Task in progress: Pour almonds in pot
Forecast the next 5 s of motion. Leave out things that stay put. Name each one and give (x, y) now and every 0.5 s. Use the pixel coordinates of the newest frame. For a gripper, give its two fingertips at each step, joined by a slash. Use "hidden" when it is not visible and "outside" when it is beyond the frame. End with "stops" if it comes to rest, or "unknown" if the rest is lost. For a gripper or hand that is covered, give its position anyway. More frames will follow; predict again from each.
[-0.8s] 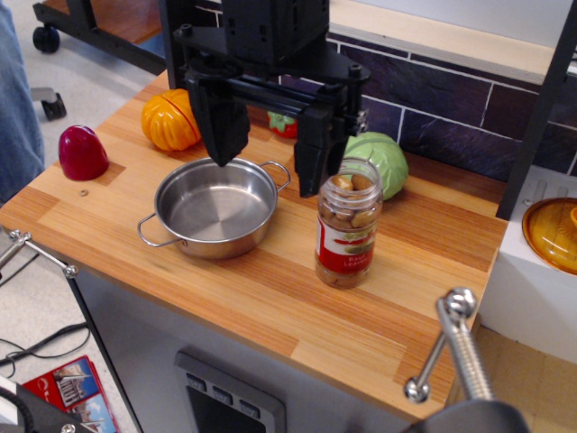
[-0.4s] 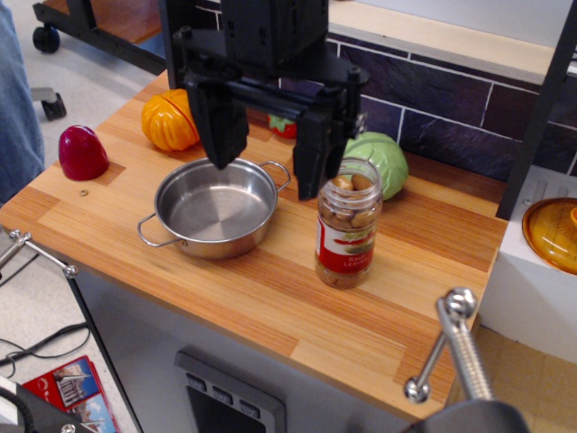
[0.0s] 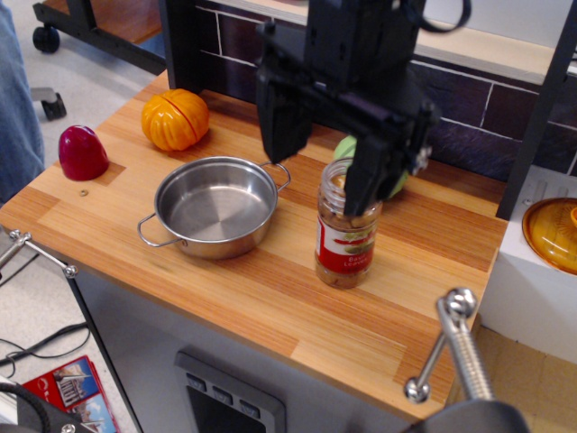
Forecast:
clear almond jar with red label: (347, 226) (347, 226) (347, 226) (347, 226) (337, 232) (323, 240) (298, 248) (310, 224) (307, 184) (310, 149) (333, 132)
black two-finger gripper: (275, 162)/(352, 216) (396, 156)/(432, 229) (409, 183)/(416, 260) (389, 194)/(385, 266) (358, 196)/(351, 262) (325, 201)/(315, 262) (283, 206)/(271, 262) (288, 188)/(278, 239) (283, 157)/(270, 198) (292, 134)/(277, 167) (320, 129)/(310, 161)

